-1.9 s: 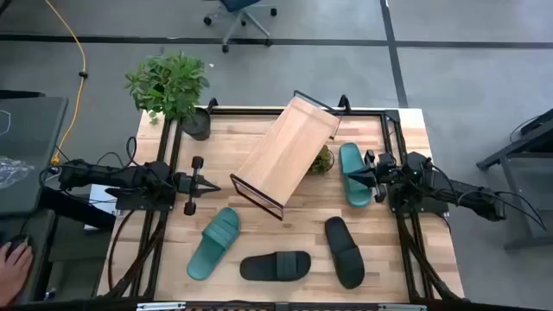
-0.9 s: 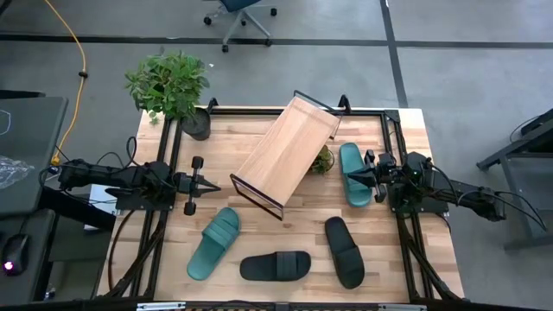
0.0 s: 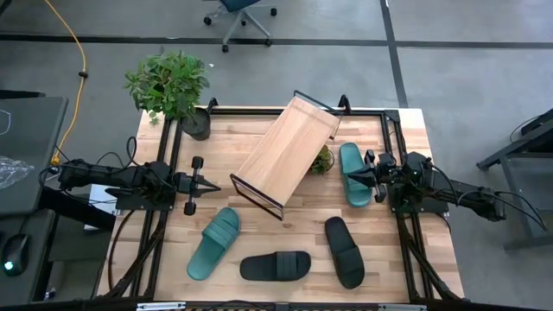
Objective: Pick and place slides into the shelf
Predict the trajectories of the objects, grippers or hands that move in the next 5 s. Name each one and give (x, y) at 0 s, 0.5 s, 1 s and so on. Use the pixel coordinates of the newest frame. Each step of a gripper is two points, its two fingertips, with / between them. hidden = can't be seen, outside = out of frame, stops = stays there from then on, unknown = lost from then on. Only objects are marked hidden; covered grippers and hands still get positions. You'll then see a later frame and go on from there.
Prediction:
robot's right gripper: (348, 175)/(348, 175) (348, 175)/(348, 175) (347, 173)/(347, 173) (348, 163)/(348, 163) (350, 154)/(350, 154) (363, 146)/(363, 146) (357, 142)/(357, 142) (359, 141)/(359, 141) (360, 158)/(361, 157) (358, 168)/(360, 164) (354, 169)/(355, 164)

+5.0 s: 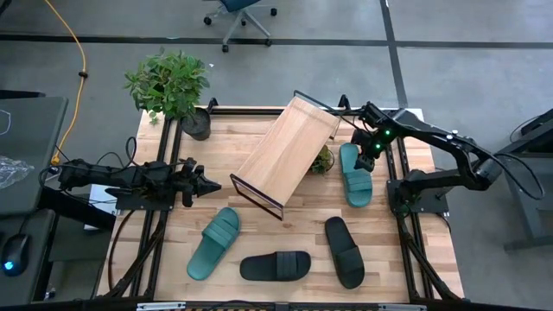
teal slide sandal: (355, 175) (355, 175) (355, 175) (357, 177) (358, 179) (359, 180) (363, 179) (362, 176) (356, 171) (351, 160) (348, 151)
robot's right gripper: (354, 169)/(355, 164) (353, 176)/(354, 172) (354, 178)/(354, 174) (356, 182)/(356, 178) (356, 181)/(356, 181) (357, 181)/(357, 181) (361, 181)/(361, 181) (361, 178)/(361, 178) (357, 172)/(357, 172) (353, 157)/(353, 157) (352, 145)/(352, 145)

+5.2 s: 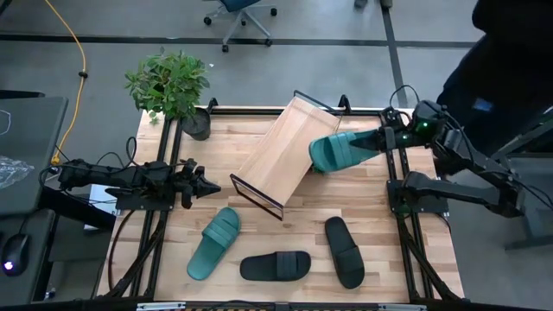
teal slide sandal: (347, 149) (339, 147) (323, 149) (305, 152) (287, 155) (279, 159) (273, 164) (271, 167) (268, 170) (267, 172) (266, 174)
robot's left gripper: (221, 190)/(221, 190) (221, 190)/(221, 190) (220, 193)/(220, 193) (220, 194)/(220, 194) (219, 196)/(219, 196) (216, 203)/(216, 203) stops
robot's right gripper: (350, 143)/(350, 143) (342, 139)/(342, 139) (317, 137)/(317, 137) (305, 141)/(305, 141) (284, 143)/(284, 143) (275, 148)/(275, 148) (269, 153)/(269, 153) (266, 157)/(266, 157) (265, 159)/(265, 159) (262, 162)/(262, 162) (262, 163)/(262, 163)

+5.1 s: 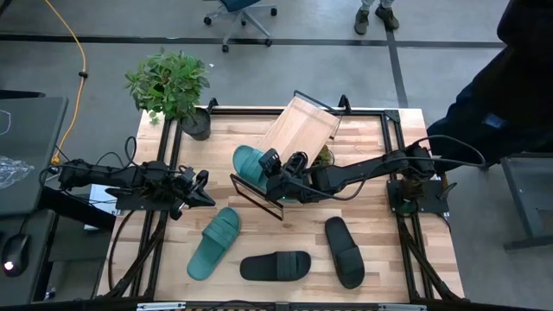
robot's left gripper: (215, 205)/(215, 205) (214, 206)/(214, 206) (214, 206)/(214, 206) (214, 206)/(214, 206) (214, 206)/(214, 206) (213, 208)/(213, 208) (205, 202)/(205, 202) (205, 182)/(205, 182) (210, 223)/(210, 223) (208, 234)/(208, 234) (214, 250)/(214, 250)
robot's right gripper: (262, 163)/(262, 163) (260, 164)/(260, 164) (258, 165)/(259, 167) (259, 165)/(260, 168) (264, 164)/(266, 167) (282, 142)/(284, 143) (285, 152)/(287, 148) (307, 176)/(308, 171) (326, 171)/(326, 166) (330, 169)/(331, 164) (330, 168)/(331, 164)

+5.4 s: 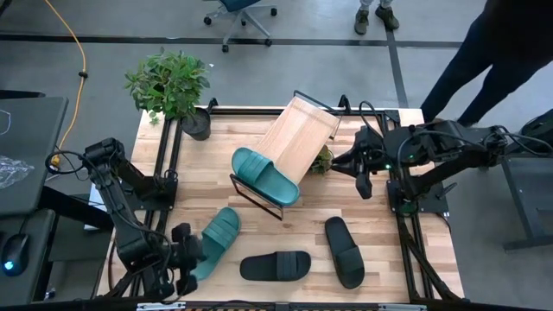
teal slide sandal: (213, 244) (213, 244) (213, 244) (213, 244) (213, 244) (213, 244) (214, 243) (212, 246) (209, 253) (206, 261) (218, 246)
robot's left gripper: (207, 259)/(207, 259) (195, 257)/(195, 257) (203, 242)/(203, 242) (206, 246)/(206, 247) (215, 239)/(212, 245) (220, 234)/(217, 240) (222, 233)/(221, 235) (219, 236)/(219, 236) (218, 241)/(218, 241) (215, 244)/(215, 244) (222, 234)/(222, 234)
robot's right gripper: (331, 168)/(332, 163) (333, 158)/(335, 154) (334, 149)/(337, 146) (335, 146)/(338, 142) (335, 146)/(338, 142) (336, 143)/(339, 140) (336, 142)/(339, 139) (336, 143)/(339, 139) (337, 144)/(340, 141) (338, 148)/(340, 144) (337, 156)/(339, 153)

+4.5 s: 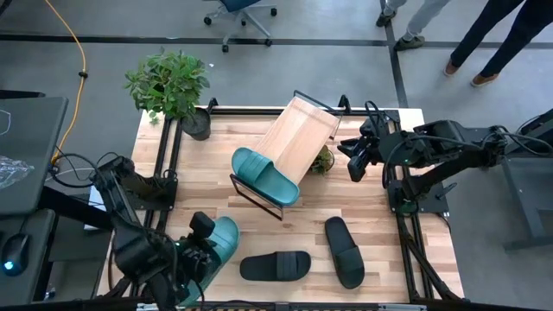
teal slide sandal: (206, 261) (218, 246) (240, 199) (259, 146) (267, 119) (272, 113) (273, 106) (275, 102) (275, 92) stops
robot's left gripper: (215, 244)/(215, 244) (222, 234)/(222, 234) (244, 175)/(244, 175) (261, 119)/(261, 119) (266, 94)/(266, 94) (271, 91)/(271, 91) (273, 86)/(273, 86) (275, 82)/(275, 82) (273, 74)/(273, 74) stops
robot's right gripper: (338, 148)/(340, 144) (337, 156)/(339, 153) (337, 156)/(339, 153) (326, 145)/(331, 139) (301, 122)/(308, 117) (283, 119)/(292, 115) (283, 110)/(292, 108) (279, 111)/(289, 109) (280, 105)/(290, 104) (284, 102)/(288, 101) (286, 101)/(289, 101)

